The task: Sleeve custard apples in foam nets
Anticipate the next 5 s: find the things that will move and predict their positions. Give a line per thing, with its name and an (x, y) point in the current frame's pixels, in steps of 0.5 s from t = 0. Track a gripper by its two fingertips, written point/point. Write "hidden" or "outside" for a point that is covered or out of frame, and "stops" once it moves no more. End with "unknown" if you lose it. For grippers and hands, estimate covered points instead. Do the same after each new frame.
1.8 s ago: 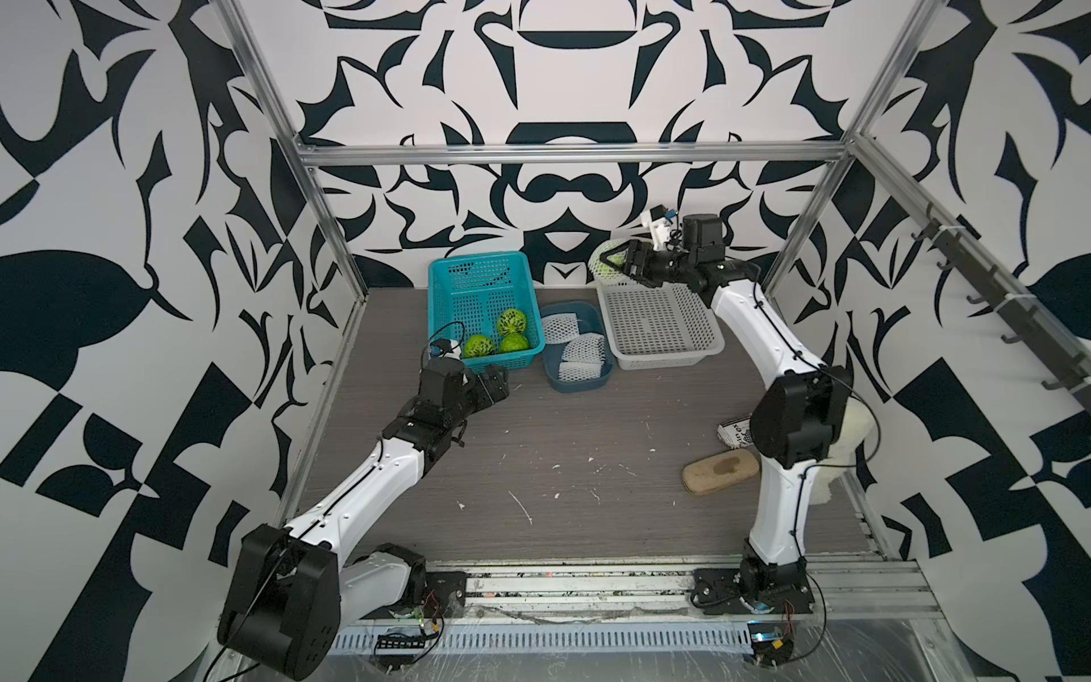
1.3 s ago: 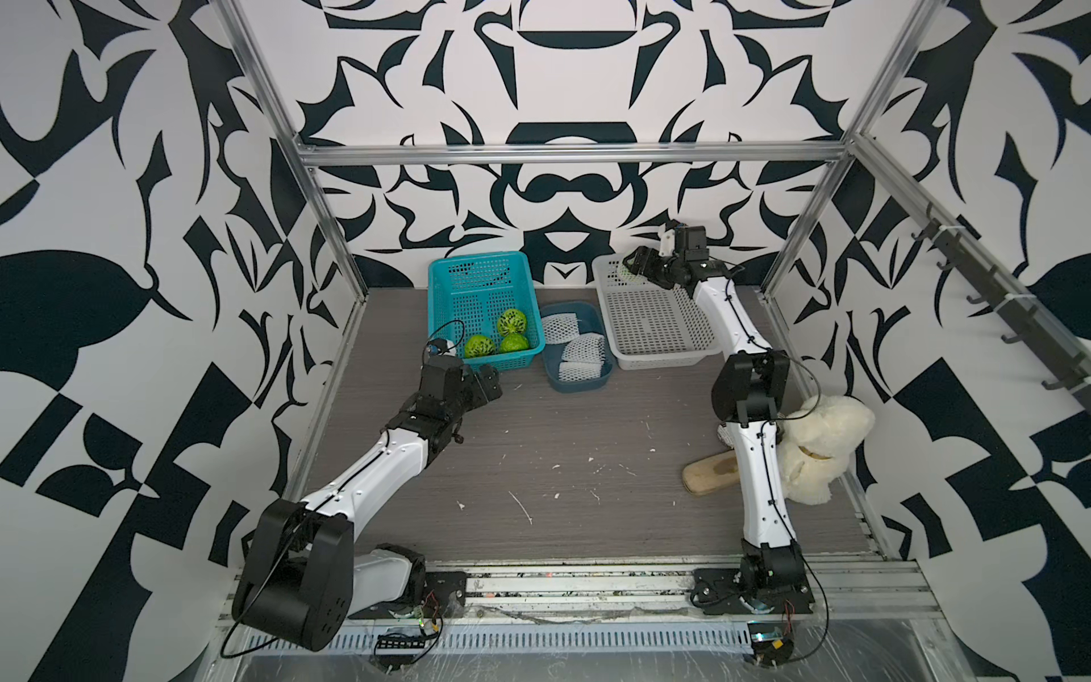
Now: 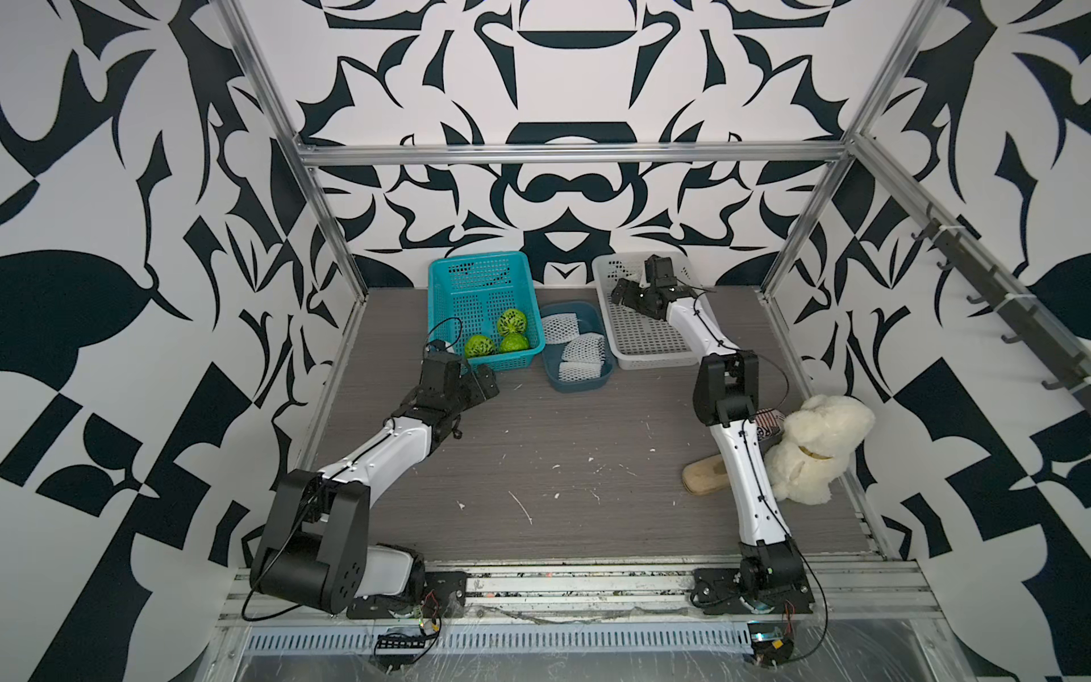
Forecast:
green custard apple: (510, 322) (510, 322) (510, 322) (510, 322) (510, 322) (510, 322) hidden hidden hidden hidden (585, 438)
left gripper: (493, 372)/(498, 394) (491, 361)/(498, 385) (489, 290)/(499, 314) (511, 290)/(518, 312) (516, 304)/(521, 325) (513, 306)/(516, 326) (509, 291)/(512, 313) (552, 341)/(552, 365) (591, 394)/(588, 420) (599, 415)/(593, 443) (595, 417)/(590, 446)
right gripper: (615, 285)/(614, 300) (619, 283)/(615, 302) (636, 257)/(629, 278) (645, 294)/(639, 316) (656, 308)/(652, 332) (660, 307)/(656, 333) (660, 316)/(656, 341) (666, 334)/(661, 357) (670, 346)/(665, 368) (659, 346)/(654, 369) (630, 346)/(626, 371)

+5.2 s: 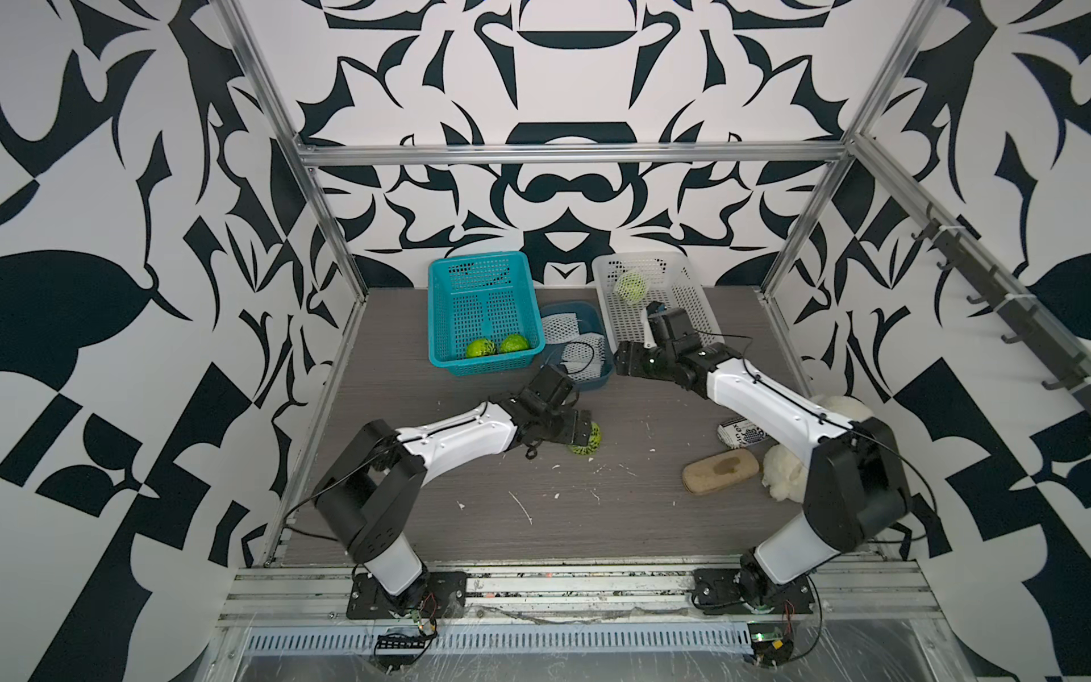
white foam net: (583, 350) (583, 350) (581, 351) (581, 346) (596, 337) (615, 343) (624, 361) (620, 360) (617, 353) (612, 347) (602, 347)
left gripper: (593, 418)/(588, 447) (530, 375)/(532, 400) (520, 373)/(522, 399) (522, 373)/(523, 398) (529, 363)/(531, 389) (559, 356)/(558, 383) (615, 363)/(604, 392) (631, 373)/(618, 400) (627, 373)/(614, 399) (617, 365)/(606, 392) (602, 361)/(595, 381)
right gripper: (619, 346)/(615, 372) (578, 339)/(580, 362) (568, 338)/(580, 356) (573, 340)/(576, 349) (595, 329)/(597, 338) (621, 332)/(623, 340) (631, 348)/(632, 356) (625, 348)/(627, 357) (623, 345)/(625, 354) stops

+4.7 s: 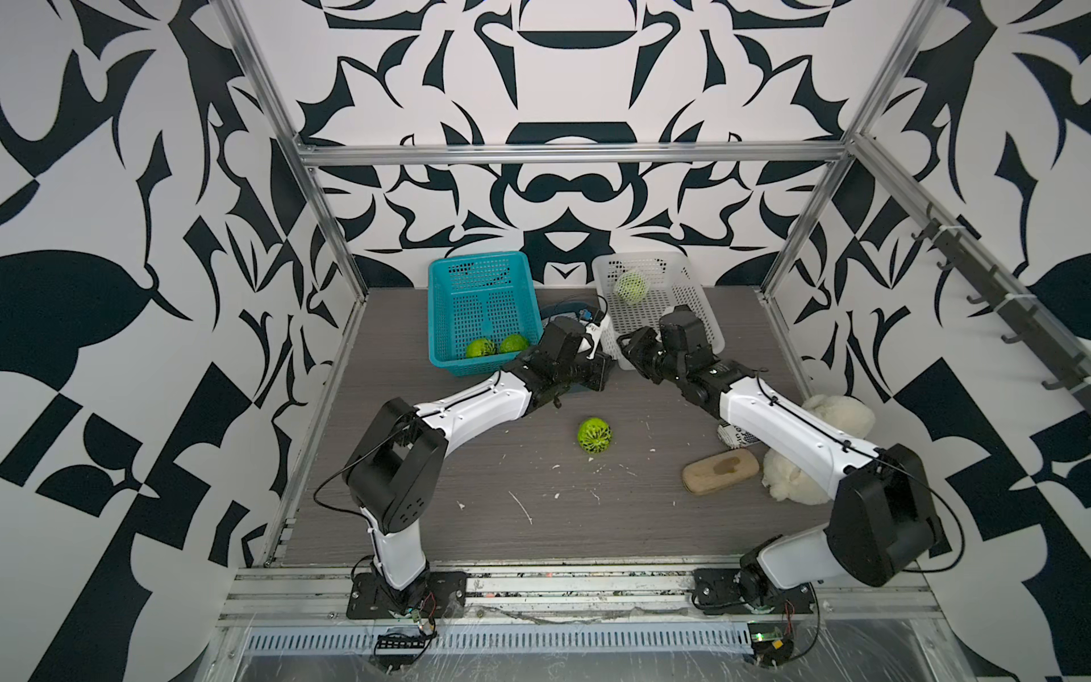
white foam net: (610, 344) (596, 349) (585, 353) (586, 357) (589, 364) (588, 362) (594, 363) (602, 366) stops
left gripper: (614, 361)/(603, 389) (595, 361)/(589, 376) (581, 361)/(579, 368) (586, 369)/(584, 374) (592, 377)/(589, 382) (590, 373)/(587, 378) (592, 367)/(589, 377) (595, 362)/(592, 378) (602, 365)/(598, 386) (608, 370)/(601, 393) (614, 375)/(603, 399)
right gripper: (619, 339)/(622, 353) (615, 344)/(617, 360) (609, 353)/(609, 369) (598, 365)/(602, 379) (601, 362)/(605, 376) (605, 368)/(608, 381) (613, 369)/(615, 381) stops

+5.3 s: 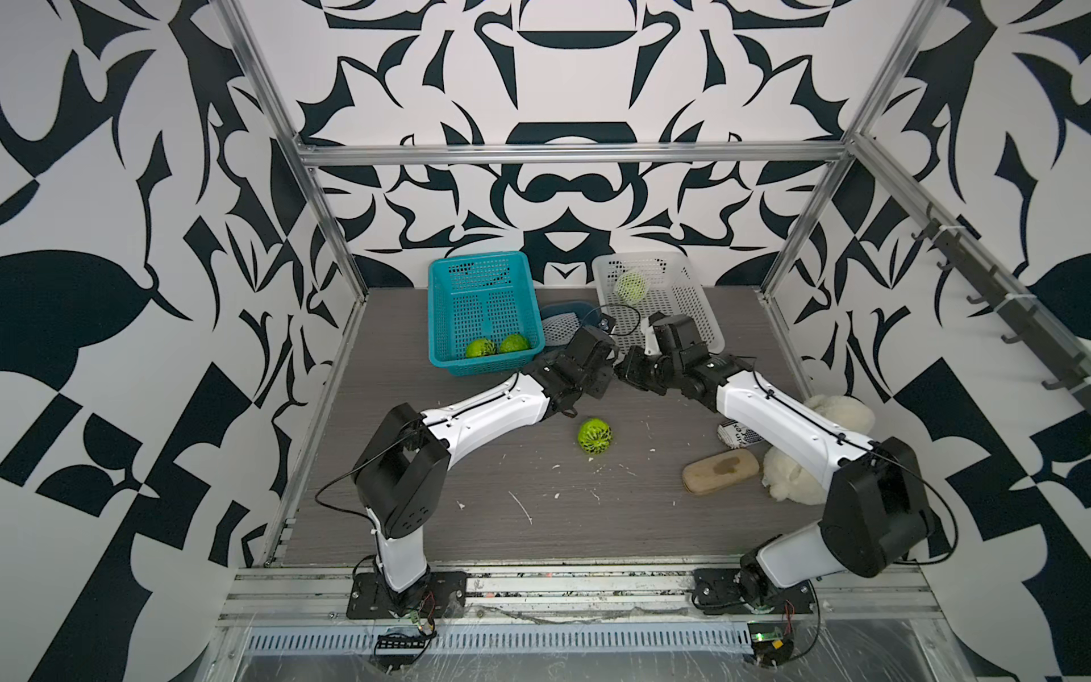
white foam net: (609, 360) (608, 360) (604, 361) (597, 366) (602, 375) (615, 387) (617, 385) (622, 387) (624, 397) (615, 412) (608, 421)
left gripper: (615, 370)/(605, 394) (610, 367)/(602, 392) (600, 364)/(594, 388) (593, 365)/(587, 383) (596, 373)/(591, 384) (607, 384)/(602, 390) (604, 386)/(599, 392) (588, 391)/(582, 404) (562, 395)/(556, 418) (556, 396)/(551, 419) (552, 397)/(549, 419)
right gripper: (614, 363)/(615, 375) (617, 363)/(618, 375) (615, 366)/(616, 377) (612, 359)/(616, 372) (622, 351)/(628, 360) (622, 353)/(626, 358) (625, 358)/(629, 363) (629, 361)/(632, 367) (624, 372)/(627, 380) (606, 395)/(610, 405) (593, 409)/(598, 419)

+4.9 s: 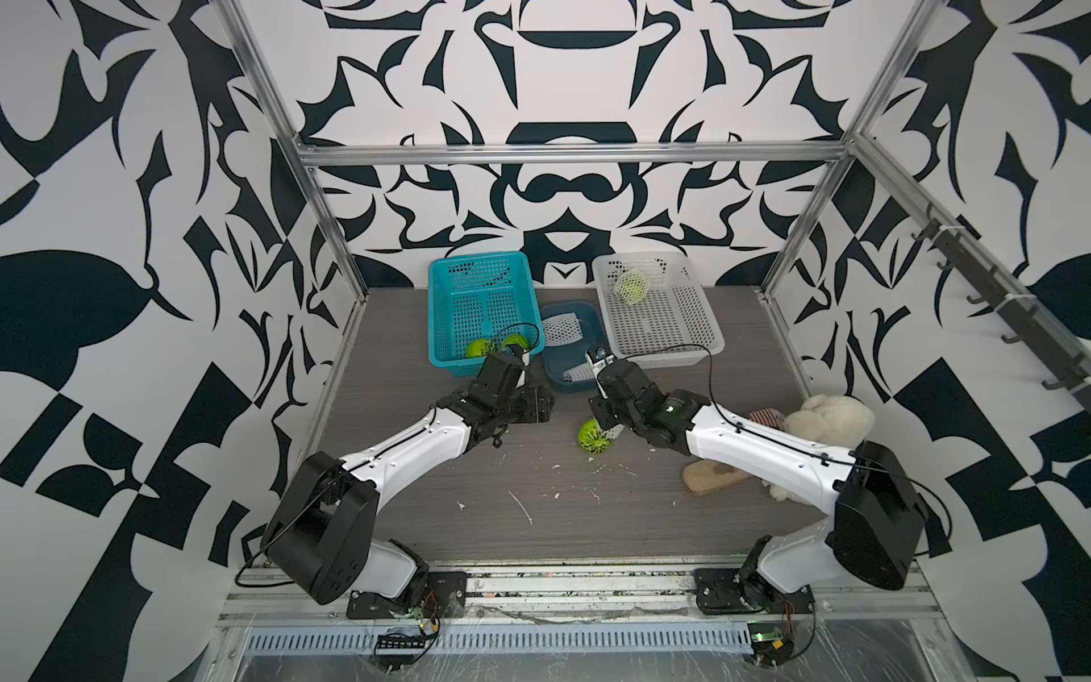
white foam net: (610, 421) (601, 419) (600, 413) (597, 413) (594, 413) (598, 418) (596, 426) stops
left gripper: (552, 397)/(549, 419) (553, 397)/(549, 419) (554, 397)/(549, 419) (554, 397)/(549, 419) (554, 397)/(549, 419) (554, 397)/(549, 419) (554, 396)/(550, 418) (554, 396)/(551, 418) (560, 394)/(555, 417) (570, 400)/(563, 420) (580, 414)/(573, 428)
right gripper: (595, 409)/(600, 419) (588, 407)/(593, 419) (596, 404)/(596, 414) (591, 399)/(594, 407) (587, 399)/(590, 406) (596, 406)/(596, 417) (583, 417)/(587, 428) (569, 424)/(575, 438) (569, 426)/(575, 442) (577, 422)/(583, 436) (583, 416)/(588, 428)

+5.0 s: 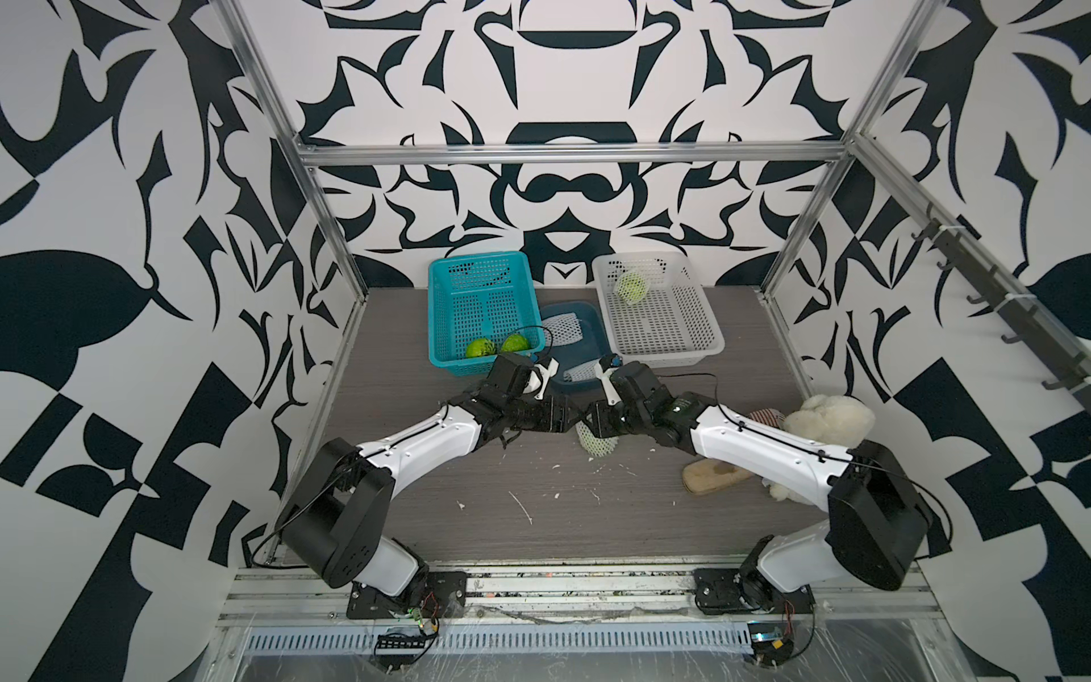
left gripper: (580, 414)/(573, 428) (585, 420)/(578, 431) (588, 416)/(578, 427) (582, 414)/(573, 427) (567, 408)/(561, 427) (566, 414)/(559, 433) (576, 416)/(568, 432) (595, 413)/(583, 431) (590, 425)/(581, 436) (590, 425)/(581, 436) (554, 390)/(549, 409)
right gripper: (583, 416)/(588, 428) (593, 405)/(598, 417) (600, 405)/(607, 421) (588, 415)/(597, 434) (572, 414)/(580, 439) (583, 409)/(589, 437) (600, 409)/(602, 434) (602, 406)/(605, 428) (609, 409)/(612, 430) (607, 411)/(610, 431) (577, 419)/(585, 447)

